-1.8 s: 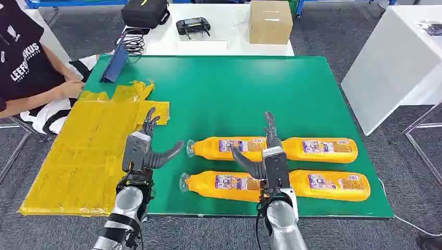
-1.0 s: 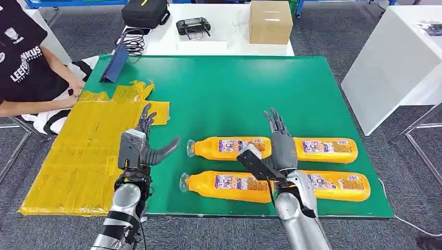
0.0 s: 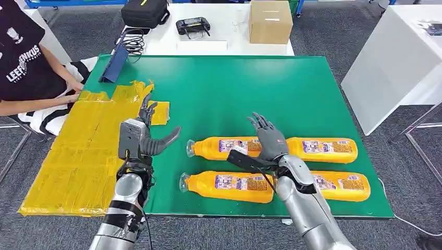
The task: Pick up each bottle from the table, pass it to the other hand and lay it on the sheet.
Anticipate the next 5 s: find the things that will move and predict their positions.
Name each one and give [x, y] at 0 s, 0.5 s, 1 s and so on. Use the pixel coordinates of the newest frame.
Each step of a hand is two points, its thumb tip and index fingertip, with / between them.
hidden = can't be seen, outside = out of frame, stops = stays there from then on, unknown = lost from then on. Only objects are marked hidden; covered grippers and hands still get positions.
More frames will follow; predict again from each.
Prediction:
orange juice bottle: [231, 148] [231, 148] [231, 147] [231, 147] [230, 147] [229, 147] [230, 129] [230, 110] [220, 104] [199, 110] [186, 117]
left robot hand: [180, 128]/[151, 94] [182, 124]/[153, 90] [188, 120]/[160, 86] [192, 118]/[164, 85] [194, 119]/[167, 85] [195, 119]/[167, 85] [195, 123]/[166, 88] [197, 126]/[170, 90] [202, 128]/[179, 93] [205, 130]/[185, 96] [201, 128]/[188, 99]
right robot hand: [244, 151]/[249, 118] [246, 153]/[251, 121] [248, 156]/[255, 126] [250, 157]/[258, 129] [250, 159]/[254, 132] [250, 160]/[250, 133] [252, 148]/[256, 120] [252, 135]/[262, 105] [242, 131]/[255, 99] [225, 140]/[233, 106] [215, 150]/[217, 115]

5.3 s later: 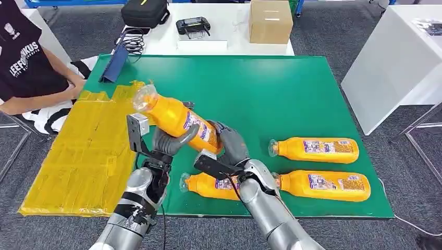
orange juice bottle: [181, 121] [160, 108] [123, 96] [86, 108] [84, 115] [84, 115] [84, 115] [100, 123] [123, 137] [135, 143] [139, 134]
left robot hand: [198, 126]/[193, 104] [180, 114]/[147, 99] [135, 106]/[116, 81] [96, 116]/[92, 88] [94, 122]/[90, 93] [94, 122]/[90, 94] [94, 122]/[90, 94] [111, 131]/[109, 105] [135, 145]/[134, 121] [147, 152]/[147, 129] [147, 146]/[148, 121]
right robot hand: [209, 155]/[209, 122] [202, 155]/[212, 111] [208, 145]/[227, 94] [212, 141]/[233, 87] [211, 142]/[232, 87] [211, 142]/[232, 87] [211, 141]/[232, 87] [210, 141]/[230, 87] [210, 140]/[228, 86] stops
human hand on the left: [73, 86]/[79, 90] [76, 90]/[81, 92] [74, 91]/[80, 93] [72, 92]/[79, 94] [75, 92]/[80, 93] [75, 92]/[80, 93] [75, 92]/[80, 93] [75, 93]/[80, 95] [75, 96]/[80, 99] stops

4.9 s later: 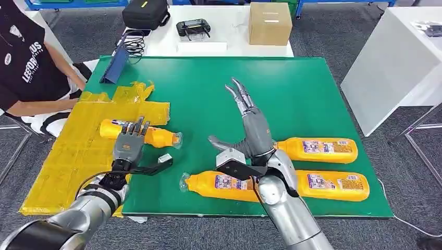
orange juice bottle: [139, 133] [138, 139] [138, 138] [142, 131] [144, 92] [149, 32] [163, 27] [175, 38] stops
left robot hand: [147, 146]/[148, 122] [147, 148]/[144, 121] [150, 147]/[143, 114] [147, 140]/[135, 104] [138, 134]/[121, 100] [134, 131]/[119, 100] [141, 130]/[128, 97] [146, 129]/[134, 92] [160, 125]/[133, 90] [161, 124]/[133, 90] [163, 122]/[135, 86]
right robot hand: [209, 137]/[225, 86] [208, 139]/[223, 88] [209, 142]/[223, 90] [212, 144]/[225, 93] [231, 146]/[238, 100] [262, 147]/[266, 107] [284, 145]/[288, 108] [308, 148]/[308, 114] [311, 148]/[314, 117] [314, 151]/[318, 122] [318, 153]/[320, 126]
human hand on the left: [75, 99]/[80, 102] [74, 101]/[79, 104] [74, 96]/[79, 100] [89, 112]/[102, 102] [114, 93]/[135, 92] [135, 34]/[157, 44] [146, 23]/[165, 25] [146, 30]/[155, 26] [77, 88]/[82, 91] stops

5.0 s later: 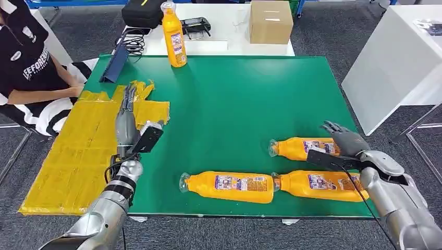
orange juice bottle: [316, 150] [316, 150] [315, 150] [302, 141] [276, 121] [251, 97] [222, 104] [208, 109] [203, 111] [199, 109] [192, 105]
left robot hand: [163, 122]/[135, 86] [166, 121]/[138, 86] [167, 122]/[141, 87] [166, 124]/[140, 89] [175, 126]/[151, 88] [200, 123]/[179, 79] [214, 121]/[195, 69] [220, 120]/[199, 68] [227, 125]/[208, 74] [224, 122]/[208, 78] [216, 116]/[205, 85]
right robot hand: [318, 153]/[320, 126] [320, 158]/[322, 132] [316, 161]/[317, 136] [304, 155]/[306, 129] [279, 139]/[285, 109] [251, 120]/[267, 87] [232, 128]/[241, 96] [219, 137]/[226, 101] [209, 139]/[219, 98] [205, 141]/[216, 97] [195, 143]/[211, 96]
human hand on the left: [79, 87]/[84, 89] [79, 87]/[84, 90] [78, 91]/[83, 93] [76, 94]/[81, 97] [74, 97]/[79, 99] [75, 96]/[79, 97] [75, 91]/[80, 94] [74, 95]/[79, 98] stops

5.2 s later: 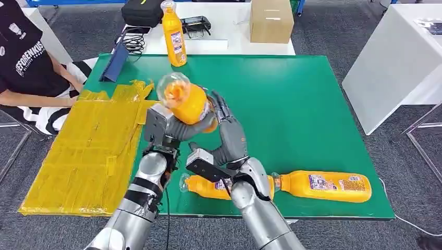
orange juice bottle: [189, 103] [142, 84] [131, 102] [154, 139] [151, 139] [148, 139] [145, 139] [146, 140] [146, 143] [146, 134] [147, 98]
left robot hand: [213, 113]/[204, 88] [164, 86]/[144, 75] [141, 115]/[134, 84] [160, 151]/[166, 126] [159, 149]/[161, 124] [158, 148]/[157, 122] [157, 146]/[153, 119] [166, 144]/[161, 114] [172, 141]/[164, 105] [166, 124]/[148, 88] [170, 128]/[153, 90]
right robot hand: [191, 144]/[209, 95] [193, 143]/[213, 94] [195, 145]/[212, 93] [191, 154]/[202, 102] [189, 156]/[196, 104] [187, 158]/[189, 107] [184, 160]/[183, 109] [188, 161]/[186, 111] [193, 165]/[189, 117] [201, 181]/[192, 137] [214, 187]/[204, 146]
human hand on the left: [73, 98]/[78, 100] [73, 99]/[77, 102] [71, 101]/[76, 104] [72, 100]/[77, 103] [72, 93]/[78, 97] [72, 86]/[79, 92] [73, 79]/[80, 86] [86, 101]/[94, 110] [84, 107]/[97, 110] [102, 135]/[117, 126] [120, 105]/[134, 99]

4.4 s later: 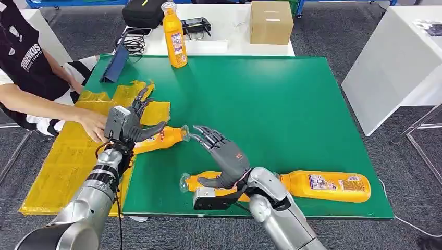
orange juice bottle: [146, 141] [147, 105] [147, 70] [148, 41] stops
orange juice bottle: [229, 186] [228, 185] [227, 184] [226, 182] [226, 178] [225, 174] [229, 156] [235, 128] [245, 121] [237, 125] [227, 126]
left robot hand: [165, 124]/[147, 88] [169, 127]/[152, 90] [173, 131]/[157, 92] [176, 134]/[161, 94] [179, 133]/[163, 93] [181, 133]/[165, 92] [186, 132]/[172, 93] [193, 131]/[181, 93] [200, 132]/[192, 91] [212, 135]/[201, 95] [221, 137]/[213, 98]
right robot hand: [199, 180]/[189, 135] [211, 186]/[202, 144] [224, 192]/[214, 153] [233, 196]/[222, 160] [229, 193]/[215, 159] [225, 190]/[209, 158] [224, 171]/[218, 137] [223, 142]/[234, 105] [231, 133]/[248, 97] [225, 138]/[238, 101] [219, 143]/[228, 101]
human hand on the left: [99, 141]/[114, 131] [117, 111]/[131, 104] [134, 82]/[148, 77] [142, 61]/[154, 58] [112, 73]/[121, 74] [81, 86]/[87, 90] outside outside outside outside outside

